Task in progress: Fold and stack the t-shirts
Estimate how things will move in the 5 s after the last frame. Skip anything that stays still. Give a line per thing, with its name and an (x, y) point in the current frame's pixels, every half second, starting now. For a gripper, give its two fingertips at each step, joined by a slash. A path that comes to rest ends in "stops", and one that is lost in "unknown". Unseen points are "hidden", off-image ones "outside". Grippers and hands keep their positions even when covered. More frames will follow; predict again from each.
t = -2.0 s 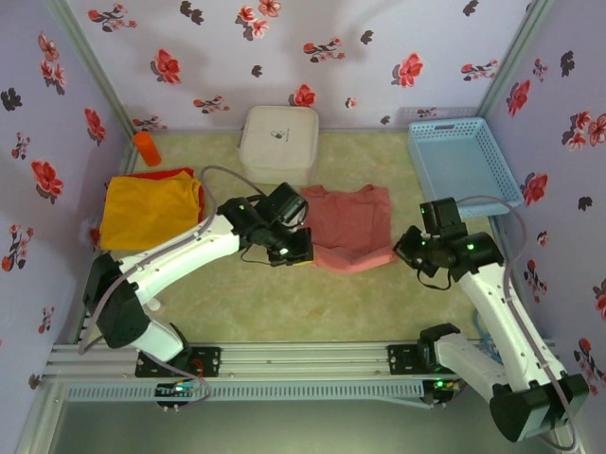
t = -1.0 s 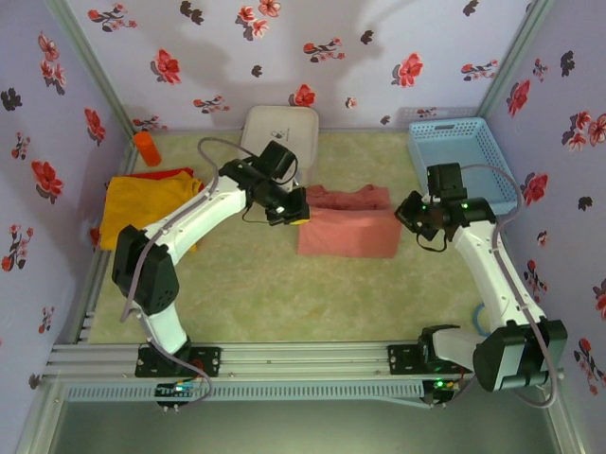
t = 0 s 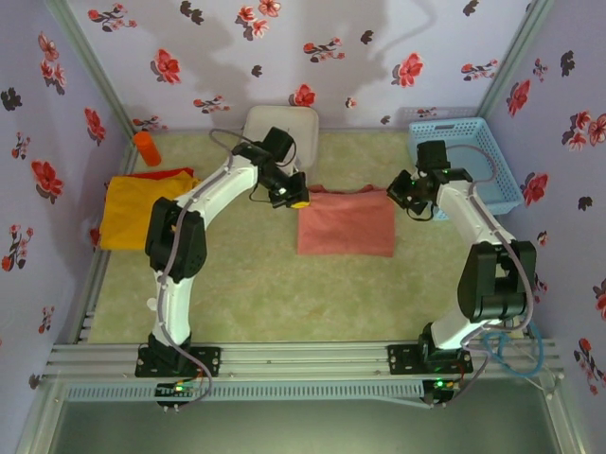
salmon pink t-shirt: (346, 220) (346, 220) (346, 219) (346, 218) (346, 217) (346, 217) (346, 217) (345, 217) (342, 231) (344, 245) (347, 249)
robot's left gripper: (306, 204)/(306, 203) (300, 196)/(309, 191) (295, 199)/(305, 194) (319, 197)/(328, 192) (317, 190)/(324, 185) (305, 188)/(312, 183) (288, 199)/(296, 194) (273, 235)/(283, 229) (268, 243)/(279, 238) (282, 248)/(295, 243) (290, 252)/(304, 247)
robot's right gripper: (392, 197)/(392, 197) (386, 190)/(392, 196) (378, 178)/(393, 193) (352, 175)/(366, 191) (351, 176)/(364, 193) (351, 163)/(365, 180) (311, 171)/(326, 187) (308, 183)/(320, 197) (306, 201)/(318, 214) (300, 215)/(318, 229) (310, 198)/(336, 210)

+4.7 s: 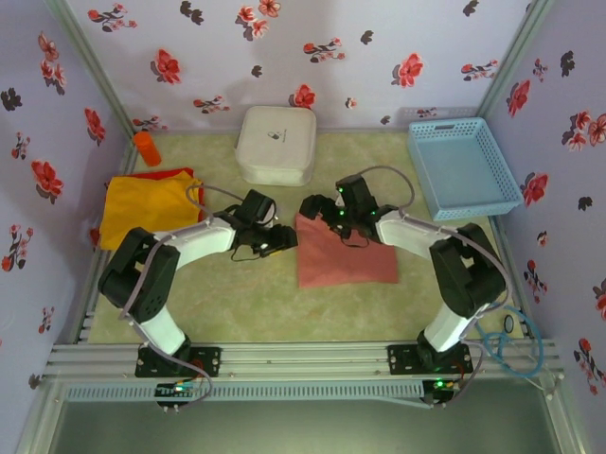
salmon pink t-shirt: (347, 249) (347, 249) (347, 249) (347, 249) (347, 249) (346, 249) (334, 248) (279, 245) (229, 224) (202, 211) (182, 200)
robot's left gripper: (282, 249)/(296, 244) (295, 249)/(309, 245) (295, 250)/(310, 247) (293, 251)/(309, 248) (300, 250)/(314, 247) (310, 249)/(314, 248) (298, 242)/(300, 242) (253, 230)/(255, 231) (210, 202)/(212, 202) (183, 175)/(185, 176) (162, 169)/(164, 170)
robot's right gripper: (304, 211)/(327, 224) (323, 201)/(349, 214) (333, 203)/(358, 218) (334, 206)/(359, 221) (336, 211)/(361, 225) (337, 212)/(362, 226) (339, 214)/(364, 228) (341, 212)/(366, 226) (342, 212)/(366, 227) (342, 214)/(366, 229) (337, 208)/(360, 223)

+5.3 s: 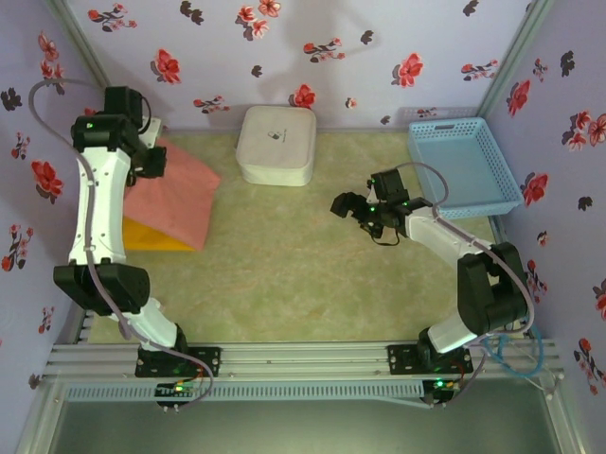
salmon pink t-shirt: (169, 194) (163, 196) (157, 199) (155, 204) (153, 208) stops
robot's left gripper: (149, 170)/(150, 170) (130, 171)/(131, 171) (112, 180)/(114, 180) (109, 191)/(111, 191) (105, 203)/(107, 203) (98, 202)/(112, 195) (117, 186)/(129, 181) (126, 196)/(134, 193) (122, 193)/(133, 188) (102, 164)/(135, 149) (135, 198)/(168, 186)
robot's right gripper: (335, 210)/(358, 225) (335, 211)/(358, 225) (335, 213)/(357, 228) (335, 216)/(358, 230) (336, 217)/(358, 232) (336, 222)/(359, 236) (337, 223)/(360, 238) (339, 227)/(362, 241) (341, 226)/(364, 240) (358, 206)/(389, 215) (397, 204)/(433, 208)

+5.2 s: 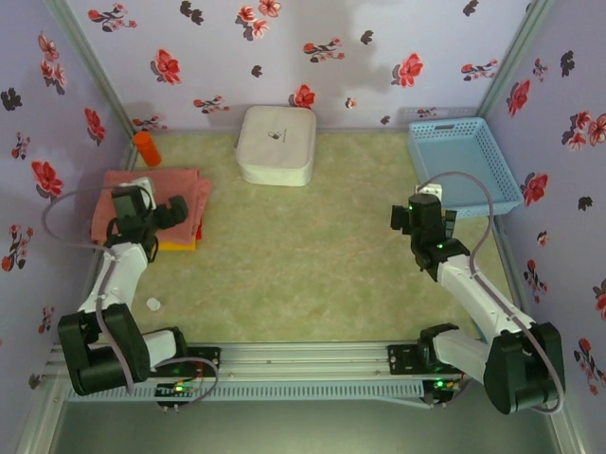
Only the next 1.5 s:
robot's left gripper: (145, 213)/(178, 202) (152, 222)/(185, 214) (162, 216)/(194, 212) (161, 211)/(193, 206)
robot's right gripper: (405, 209)/(441, 212) (411, 221)/(445, 227) (409, 217)/(442, 223) (414, 209)/(446, 217)

